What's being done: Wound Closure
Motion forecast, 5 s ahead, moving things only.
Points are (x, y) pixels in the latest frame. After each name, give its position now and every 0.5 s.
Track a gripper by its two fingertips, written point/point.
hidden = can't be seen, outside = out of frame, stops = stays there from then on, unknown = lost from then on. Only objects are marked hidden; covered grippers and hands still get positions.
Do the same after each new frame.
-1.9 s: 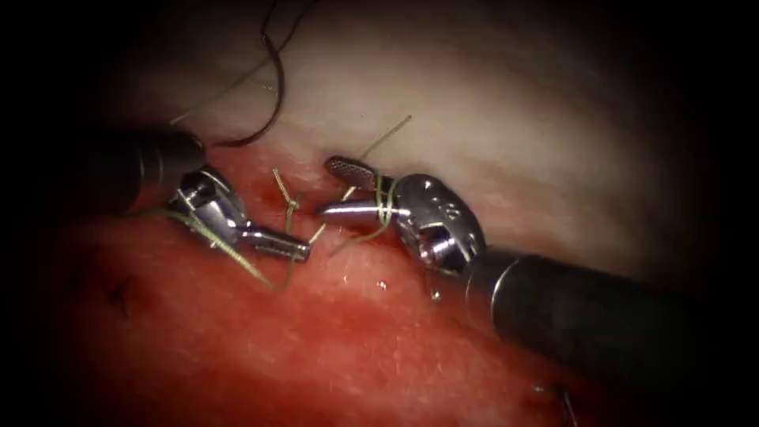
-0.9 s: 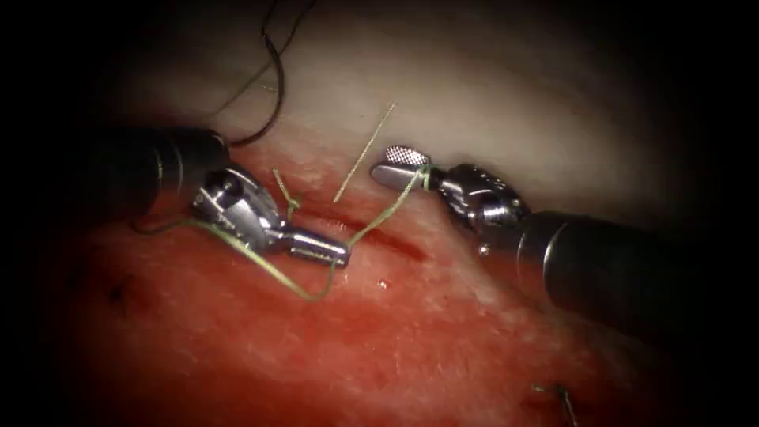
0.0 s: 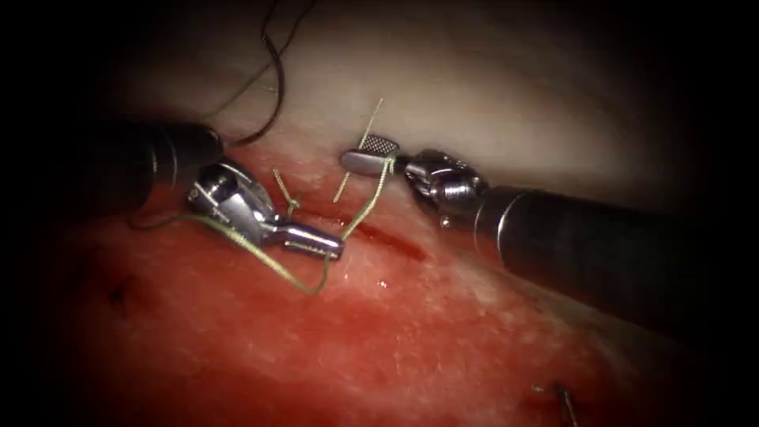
green suture thread: (275, 187) (273, 183) (271, 148) (268, 114) (275, 116) (286, 128) (296, 135) (285, 142) (274, 149) (263, 157) (267, 165)
left gripper: (343, 246)/(340, 256) (338, 242)/(336, 253) (328, 158)/(326, 169) (319, 75)/(317, 86) outside outside outside outside outside (305, 68)/(302, 79) (294, 128)/(291, 140)
right gripper: (361, 141)/(340, 159) (346, 132)/(327, 149) (334, 167)/(323, 180) (323, 203)/(319, 211) (320, 255)/(317, 263) (310, 314)/(306, 323) (307, 333)/(302, 343) (311, 321)/(301, 348) (315, 309)/(299, 353) (319, 297)/(298, 358) (290, 244)/(276, 287)

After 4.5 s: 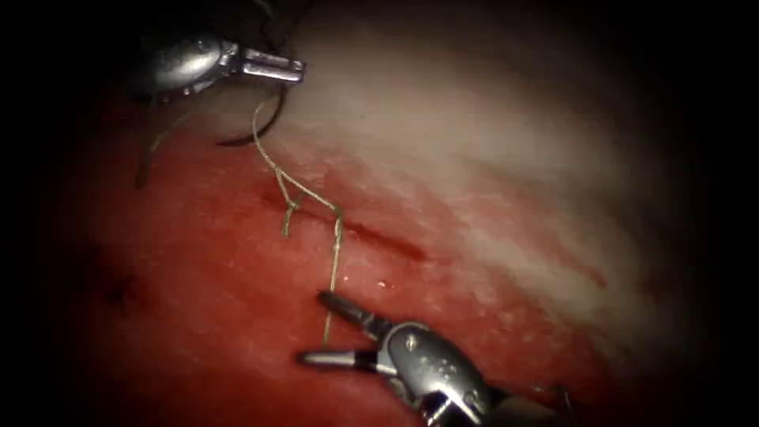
curved suture needle: (270, 101) (270, 101) (270, 101) (270, 101) (270, 101) (270, 101) (270, 101) (270, 101) (270, 101) (269, 103) (263, 114)
green suture thread: (263, 157) (267, 165) (270, 174) (271, 180) (266, 177) (269, 170) (275, 171) (276, 181) (272, 186) (260, 194) (247, 221)
left gripper: (305, 68)/(302, 79) (294, 128)/(291, 140) (284, 189)/(280, 201) (277, 232)/(273, 243) (285, 206)/(283, 217) (297, 189)/(293, 200) (309, 191)/(305, 202) (304, 200)/(302, 211) (297, 203)/(294, 213) (284, 222)/(281, 233) (241, 299)/(238, 311)
right gripper: (319, 297)/(298, 358) (290, 244)/(276, 287) (261, 191)/(254, 215) (246, 153)/(245, 162) (278, 177)/(277, 186) (281, 210)/(288, 228) (280, 243)/(314, 284) (290, 285)/(338, 328) (300, 317)/(340, 351) (300, 329)/(308, 335) (307, 314)/(315, 320)

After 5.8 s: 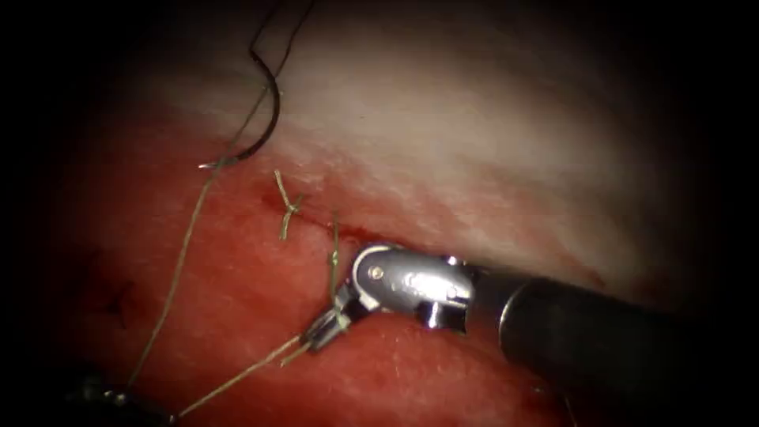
curved suture needle: (261, 116) (257, 121) (254, 126) (246, 141) (234, 163) (225, 180) stops
green suture thread: (237, 263) (237, 260) (237, 256) (239, 253) (242, 249) (245, 247) (244, 248) (242, 249) (258, 246) (263, 235) (262, 213)
left gripper: (176, 418)/(171, 425) outside outside outside outside outside outside outside (171, 412)/(167, 423) (211, 321)/(206, 336) (241, 222)/(237, 238)
right gripper: (302, 342)/(312, 349) (327, 271)/(335, 280) (352, 201)/(358, 210) (362, 168)/(367, 177) (362, 158)/(366, 168) (364, 151)/(367, 161) (366, 159)/(369, 168) (363, 159)/(366, 169) (394, 130)/(395, 165) (458, 146)/(457, 201) (393, 181)/(391, 234)

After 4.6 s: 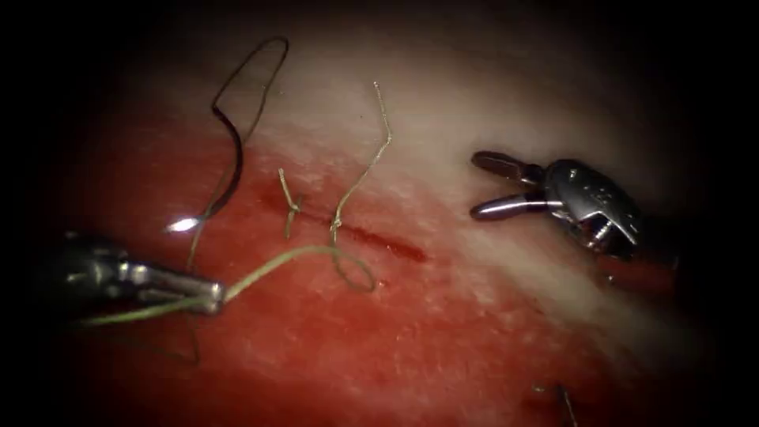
green suture thread: (261, 232) (263, 208) (276, 192) (276, 187) (280, 193) (285, 192) (288, 185) (287, 184) (280, 179) (260, 152) (270, 119)
left gripper: (224, 291)/(219, 307) (245, 205)/(241, 221) (306, 149)/(305, 164) (326, 148)/(325, 160) (324, 185)/(322, 196) (333, 204)/(332, 215) (353, 194)/(352, 204) (353, 196)/(352, 206) (340, 178)/(339, 189) (298, 94)/(296, 104) outside
right gripper: (472, 158)/(471, 213) (373, 187)/(372, 240) (334, 202)/(332, 255) (323, 205)/(323, 269) (339, 164)/(329, 217) (367, 132)/(346, 169) (388, 125)/(357, 149) (382, 127)/(354, 143) (367, 140)/(362, 147) (370, 176)/(365, 183) (344, 227)/(340, 235)

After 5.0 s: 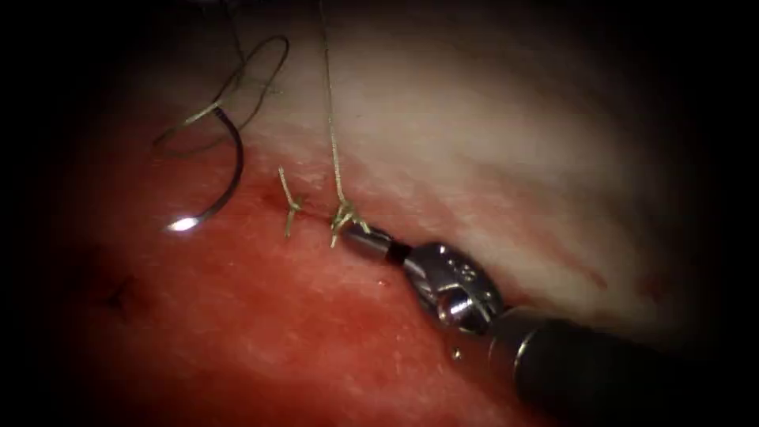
green suture thread: (270, 119) (292, 125) (294, 128) (296, 131) (291, 135) (276, 142) (270, 145) (272, 157) (273, 162) (270, 157) (267, 149)
left gripper: outside outside outside outside outside outside (291, 0)/(295, 32) (290, 76)/(287, 130) (289, 89)/(280, 161) (259, 102)/(253, 182) (221, 121)/(221, 206)
right gripper: (344, 227)/(340, 235) (324, 300)/(321, 310) (306, 300)/(305, 310) (302, 309)/(300, 319) (300, 316)/(296, 337) (300, 316)/(291, 367) (318, 308)/(307, 374) (366, 282)/(349, 353) (377, 276)/(359, 348) (381, 275)/(363, 346) (386, 273)/(367, 343)

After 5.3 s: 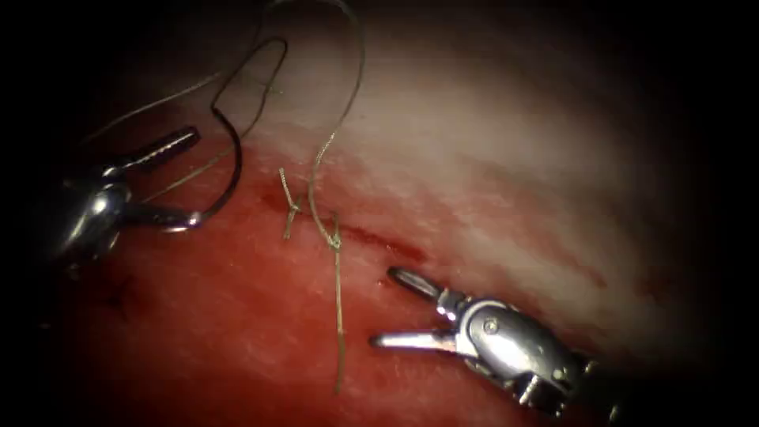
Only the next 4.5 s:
green suture thread: (266, 145) (266, 145) (267, 143) (271, 138) (273, 132) (273, 129) (274, 130) (274, 133) (247, 121) (226, 120)
left gripper: (198, 132)/(202, 221) (306, 91)/(328, 179) (351, 79)/(362, 118) (382, 81)/(382, 91) (389, 71)/(389, 81) (391, 66)/(391, 76) (399, 71)/(399, 83) (404, 82)/(404, 94) (373, 60)/(373, 71) (286, 21)/(293, 77)
right gripper: (389, 272)/(370, 342) (387, 272)/(369, 341) (385, 272)/(368, 341) (384, 230)/(364, 295) (366, 191)/(348, 243) (335, 178)/(322, 222) (305, 178)/(292, 220) (290, 187)/(281, 212) (307, 185)/(304, 218) (384, 199)/(381, 250)

